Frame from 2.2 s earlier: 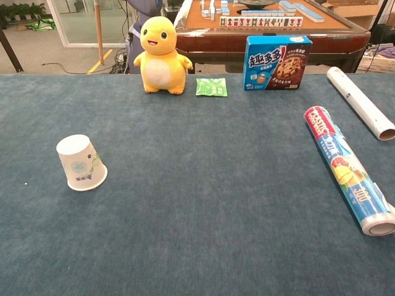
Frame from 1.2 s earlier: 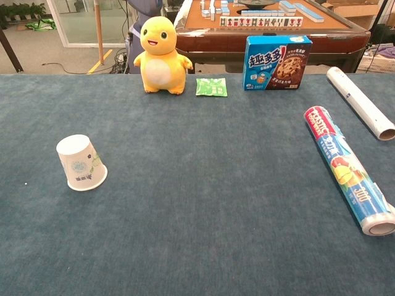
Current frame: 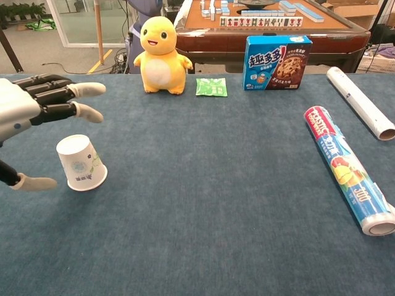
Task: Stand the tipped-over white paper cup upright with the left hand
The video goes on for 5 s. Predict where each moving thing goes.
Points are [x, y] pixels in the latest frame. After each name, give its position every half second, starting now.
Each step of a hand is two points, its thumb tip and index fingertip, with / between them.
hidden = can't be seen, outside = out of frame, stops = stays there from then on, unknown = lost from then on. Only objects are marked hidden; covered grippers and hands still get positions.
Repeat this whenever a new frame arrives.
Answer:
white paper cup: [81, 163] [81, 163] [81, 163] [81, 163] [80, 163] [78, 163] [77, 160] [80, 156] [81, 152] stops
left robot hand: [55, 184]/[101, 119] [76, 182]/[122, 127] [76, 178]/[119, 131] [67, 173]/[107, 136] [66, 170]/[97, 139] [65, 169]/[90, 142] [65, 165]/[86, 139] [70, 157]/[86, 131] [76, 146]/[87, 123] [68, 147]/[86, 117] [64, 158]/[96, 113]

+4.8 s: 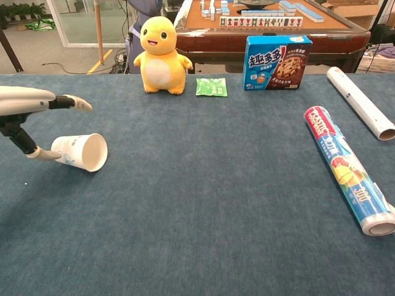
white paper cup: [81, 152] [81, 152] [81, 152] [81, 152] [81, 152] [81, 152] [81, 152] [84, 148] [93, 144] [103, 150] [108, 152]
left robot hand: [60, 155]/[91, 109] [71, 164]/[106, 120] [75, 167]/[113, 126] [79, 167]/[111, 133] [82, 166]/[107, 138] [80, 166]/[113, 129] [80, 165]/[100, 139] [87, 157]/[100, 134] [93, 146]/[104, 123] [90, 147]/[103, 121] [80, 147]/[94, 113]

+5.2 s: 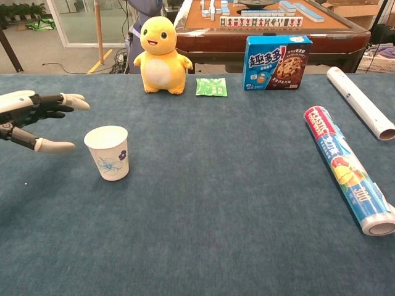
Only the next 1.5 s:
left robot hand: [74, 147]/[88, 108] [46, 131]/[64, 89] outside outside

